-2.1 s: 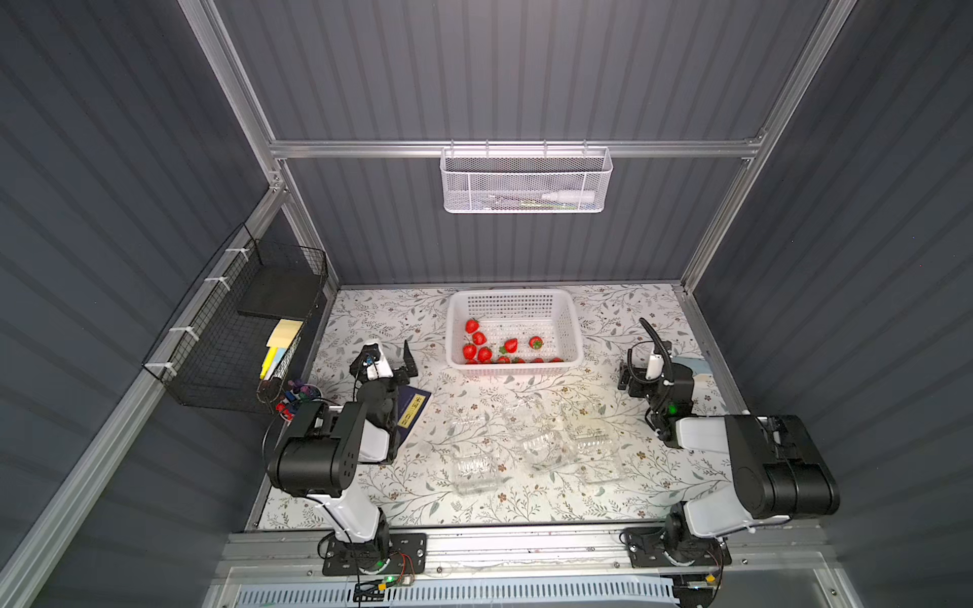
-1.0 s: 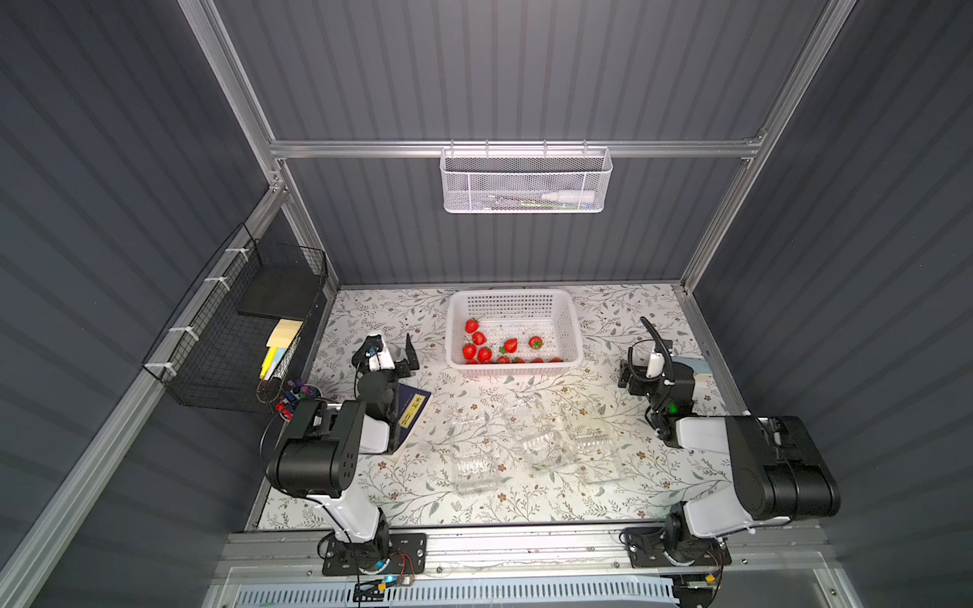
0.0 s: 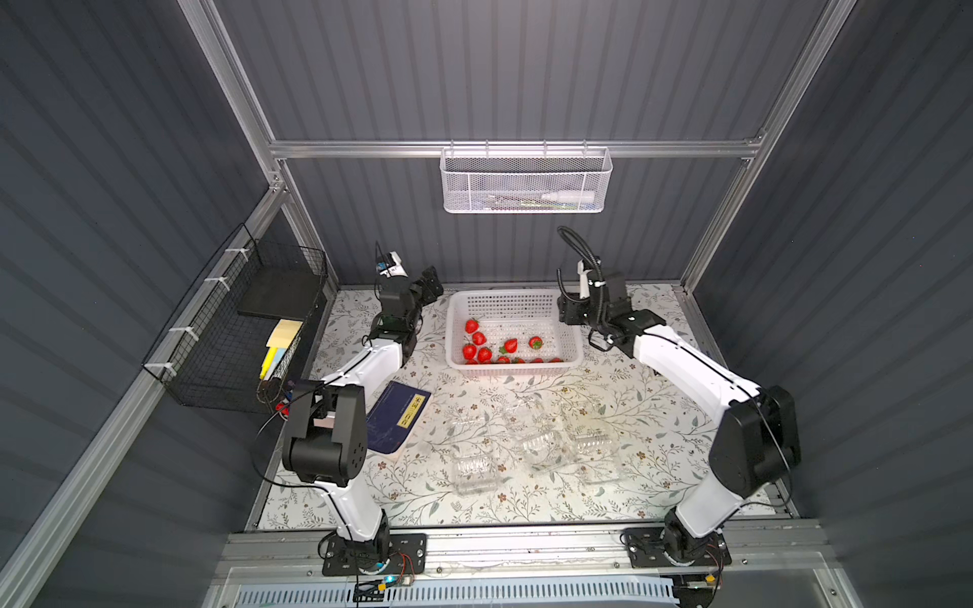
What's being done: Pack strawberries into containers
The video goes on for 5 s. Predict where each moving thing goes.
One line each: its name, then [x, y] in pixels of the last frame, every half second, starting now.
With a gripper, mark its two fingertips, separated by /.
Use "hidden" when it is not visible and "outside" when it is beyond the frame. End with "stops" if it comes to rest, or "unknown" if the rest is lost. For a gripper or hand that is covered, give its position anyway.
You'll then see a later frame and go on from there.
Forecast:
robot's left gripper: [405, 279]/[431, 267] [428, 297]/[451, 289] [431, 305]/[453, 298] [433, 312]/[454, 305] [434, 315]/[455, 307] [436, 319]/[457, 312] [436, 318]/[457, 311] [436, 308]/[458, 302] [456, 310]/[479, 305] stops
robot's right gripper: [559, 300]/[584, 300] [519, 334]/[538, 333] [520, 344]/[539, 342] [515, 338]/[536, 335] [509, 323]/[531, 321] [509, 317]/[527, 318] [512, 320]/[524, 321] [524, 314]/[536, 315] [537, 382]/[551, 380] [535, 444]/[550, 440] [528, 469]/[547, 461]

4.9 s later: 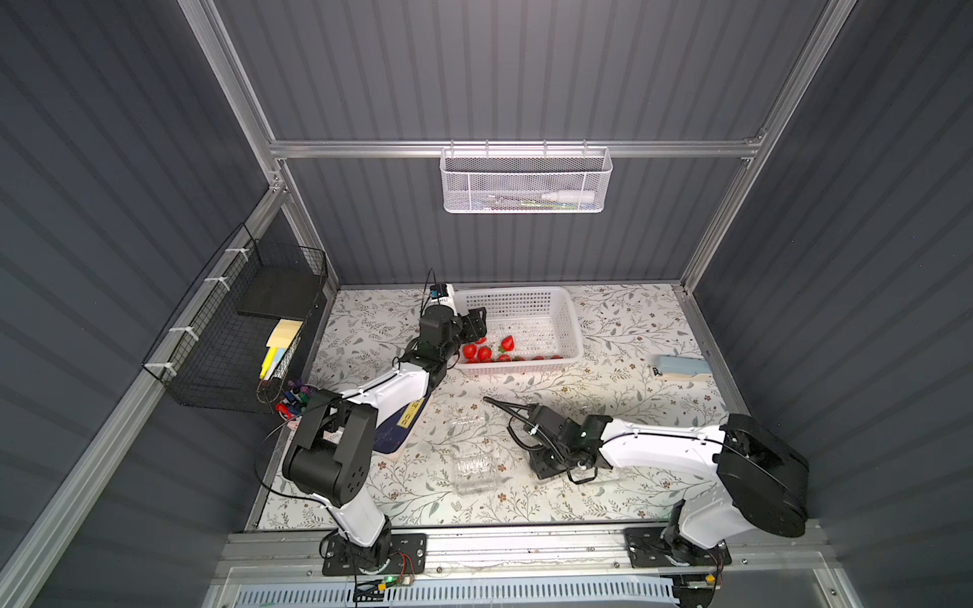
red strawberry: [506, 344] [506, 344] [506, 344] [506, 344] [506, 344] [505, 344] [505, 344] [523, 347] [539, 425] [530, 459] [528, 458]
robot's left gripper: [461, 315]/[485, 310] [460, 312]/[483, 307] [450, 307]/[476, 300] [446, 315]/[471, 307] [435, 321]/[460, 312] [439, 323]/[462, 314] [440, 323]/[463, 314] [436, 311]/[460, 302] stops
robot's right gripper: [532, 465]/[546, 460] [528, 467]/[549, 458] [527, 367]/[551, 359] [504, 326]/[527, 324] [494, 346]/[515, 343] [494, 341]/[506, 340] [497, 339]/[508, 338] [520, 330]/[533, 329] [535, 421]/[548, 417] [521, 452]/[538, 447] [519, 429]/[541, 421]

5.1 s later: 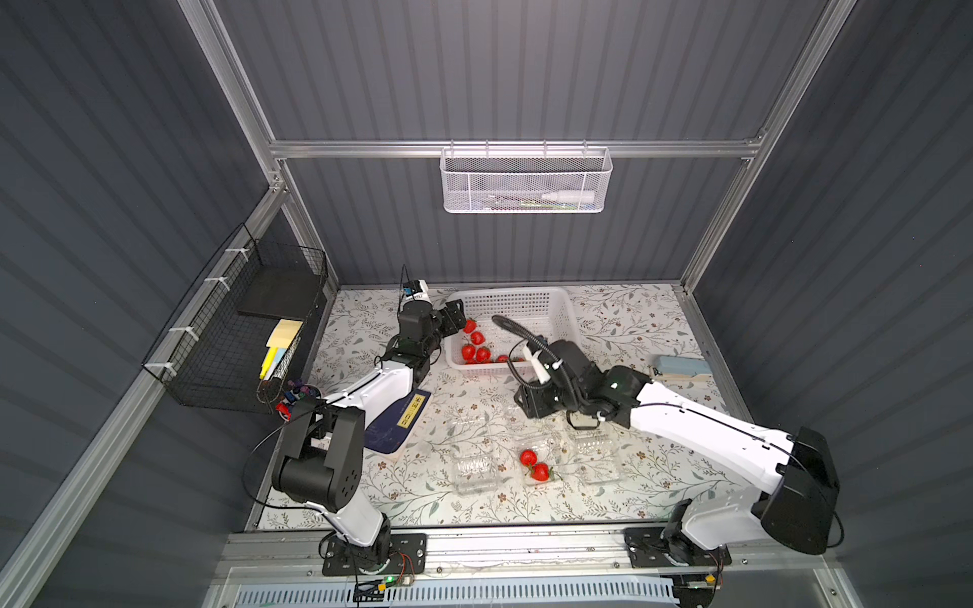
red strawberry: [503, 362] [503, 362] [503, 362] hidden [507, 357] [519, 336] [543, 426] hidden hidden [549, 451] [549, 451]
robot's right gripper: [515, 402]/[538, 394] [498, 331]/[520, 326] [489, 354]/[508, 348] [493, 366]/[507, 361] [501, 361]/[513, 358] [513, 331]/[526, 329] [535, 424]/[548, 420] [536, 438]/[550, 435] [532, 442]/[552, 438] [534, 352]/[557, 349] [522, 331]/[543, 328]

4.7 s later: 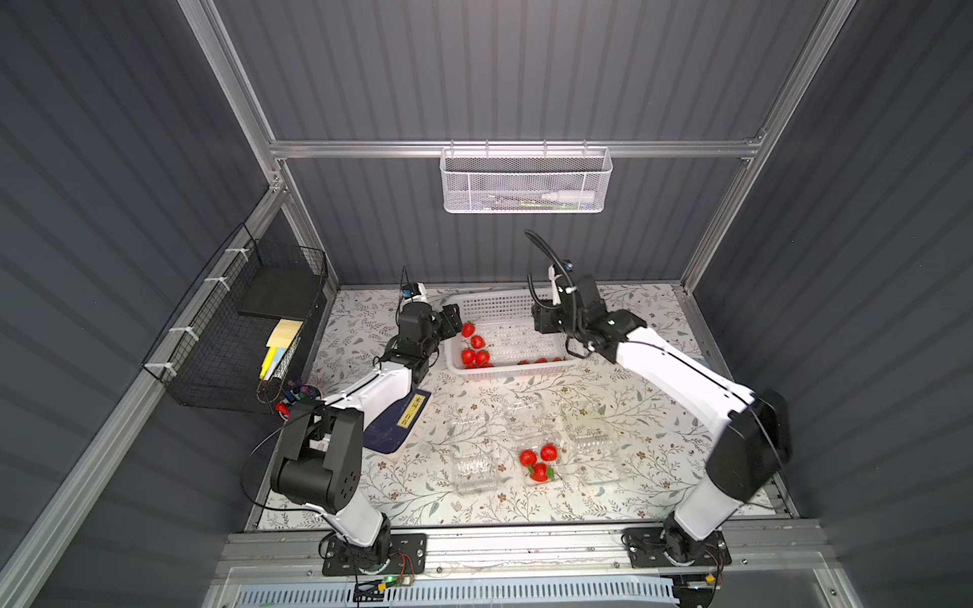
red strawberry: [541, 362] [541, 362] [541, 362] hidden hidden [520, 350] [538, 348] [550, 435] hidden hidden hidden
robot's left gripper: [433, 315]/[456, 306] [432, 315]/[455, 306] [432, 317]/[455, 308] [433, 320]/[456, 311] [433, 320]/[456, 311] [433, 320]/[456, 311] [435, 314]/[458, 305] [461, 319]/[484, 312] stops
robot's right gripper: [532, 311]/[555, 309] [532, 348]/[549, 346] [517, 361]/[534, 357] [515, 369]/[530, 361] [517, 366]/[528, 359] [514, 353]/[524, 350] [527, 343]/[538, 342] [544, 434]/[557, 431] [531, 463]/[544, 461] [535, 467]/[553, 465] [540, 466]/[560, 464]

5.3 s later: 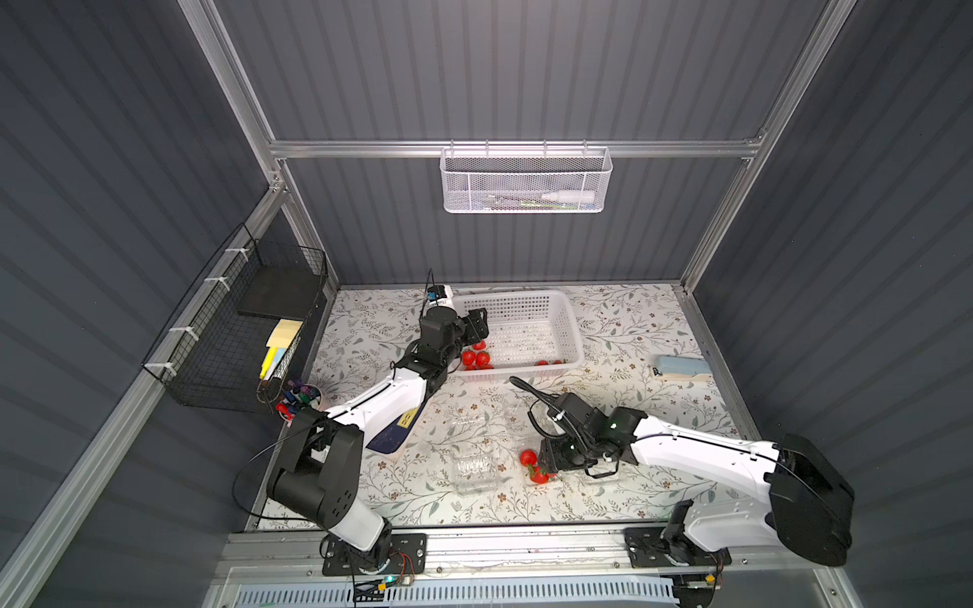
robot's right gripper: [538, 462]/[560, 460] [550, 458]/[560, 456] [546, 463]/[552, 462] [543, 488]/[544, 487] [545, 488]/[546, 488] [544, 487]/[546, 486] [545, 496]/[546, 496] [552, 484]/[553, 484] [553, 475]/[554, 474] [549, 489]/[550, 489] [559, 481]/[561, 480]

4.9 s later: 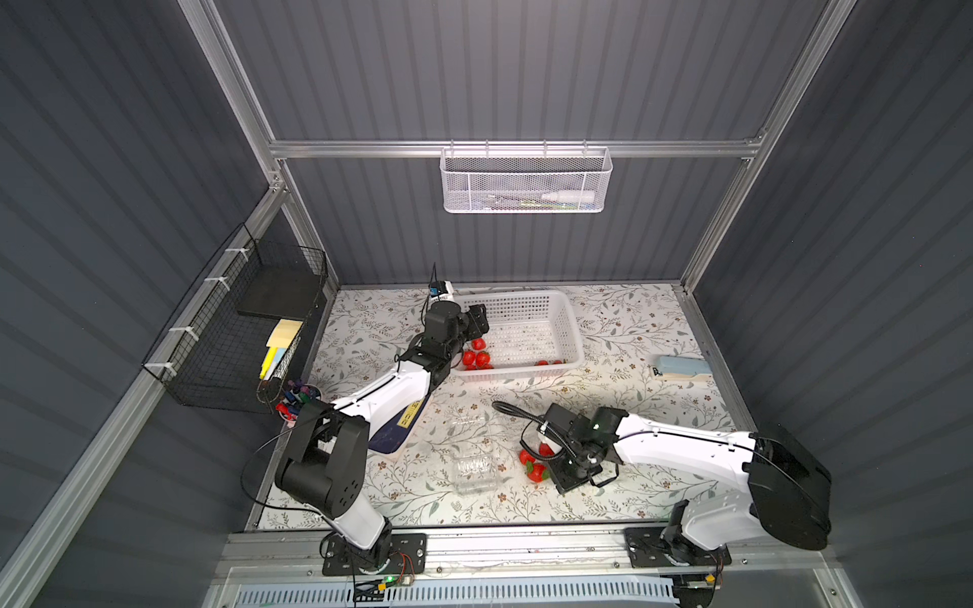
robot's left gripper: [460, 315]/[484, 307] [460, 315]/[484, 307] [460, 315]/[484, 307] [460, 316]/[484, 308] [460, 317]/[484, 309] [461, 318]/[485, 311] [461, 318]/[485, 311] [461, 318]/[485, 311] [458, 326]/[480, 319] [476, 363]/[494, 359] [483, 384]/[504, 381]
robot's right gripper: [558, 484]/[560, 483] [559, 474]/[560, 473] [556, 472]/[559, 471] [557, 490]/[558, 490] [559, 482]/[560, 481] [561, 473]/[562, 473] [563, 468]/[564, 467] [557, 463]/[559, 462] [559, 454]/[560, 453] [537, 405]/[553, 404] [517, 398]/[531, 397]

